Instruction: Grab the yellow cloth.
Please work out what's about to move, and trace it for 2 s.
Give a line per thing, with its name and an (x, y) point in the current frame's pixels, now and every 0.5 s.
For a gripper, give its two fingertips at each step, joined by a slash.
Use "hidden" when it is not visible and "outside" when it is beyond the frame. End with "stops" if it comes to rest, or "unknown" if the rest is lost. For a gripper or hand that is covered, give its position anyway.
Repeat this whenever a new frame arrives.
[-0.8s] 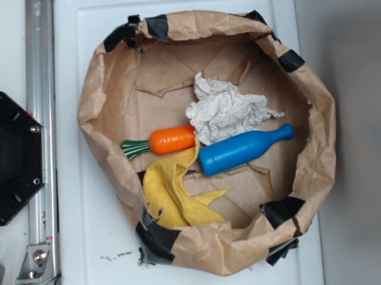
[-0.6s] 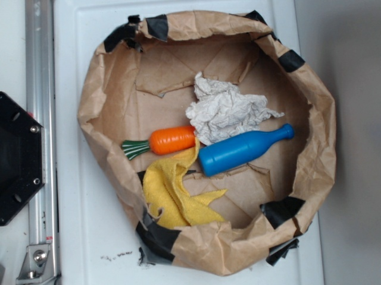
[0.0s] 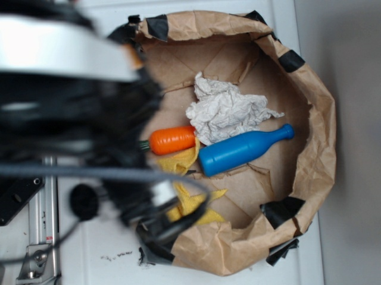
black robot gripper: (77, 151)/(146, 122) (173, 127)/(240, 107) (171, 146)/(220, 132) (168, 165)/(200, 156) (167, 177)/(188, 171)

